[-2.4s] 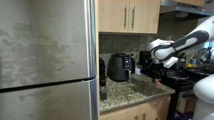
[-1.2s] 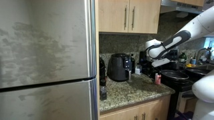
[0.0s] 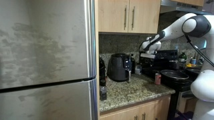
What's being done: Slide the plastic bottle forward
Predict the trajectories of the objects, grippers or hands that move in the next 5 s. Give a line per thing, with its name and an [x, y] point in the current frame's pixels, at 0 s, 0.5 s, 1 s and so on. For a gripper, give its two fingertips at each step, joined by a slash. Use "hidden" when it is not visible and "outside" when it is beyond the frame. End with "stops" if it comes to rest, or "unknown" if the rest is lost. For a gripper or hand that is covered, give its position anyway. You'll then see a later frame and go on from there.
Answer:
gripper: [150, 68]/[142, 66] [149, 67]/[142, 65] [144, 66]/[139, 63] [143, 66]/[139, 63] [140, 64]/[138, 60] [139, 63]/[138, 59] [139, 62]/[140, 59] [140, 63]/[140, 60] [138, 65]/[140, 62] stops

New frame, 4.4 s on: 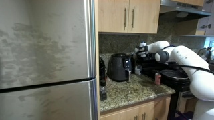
clear plastic bottle with label: [138, 69] [138, 69] [138, 69] [138, 69] [138, 69] [138, 69] [138, 69] [139, 69] [141, 69] [143, 71] [144, 73]
gripper: [138, 65]/[140, 63] [138, 65]/[141, 63] [138, 65]/[141, 63] [139, 65]/[143, 63] [137, 65]/[141, 64] [137, 65]/[141, 64] [138, 65]/[140, 65] [138, 65]/[141, 64] [141, 65]/[143, 64] [143, 66]/[144, 65] [143, 69]/[142, 68]

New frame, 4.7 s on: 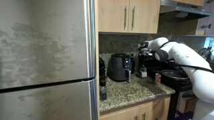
clear plastic bottle with label: [143, 72] [144, 73] [144, 75] [145, 77] [147, 78] [153, 81] [160, 83] stops
gripper: [143, 68]/[143, 67] [144, 69]/[142, 68] [146, 71]/[143, 70] [147, 72]/[144, 71] [149, 73]/[145, 73] [155, 75]/[150, 75] [163, 77]/[157, 76] [164, 77]/[159, 76] [165, 78]/[160, 76] stops

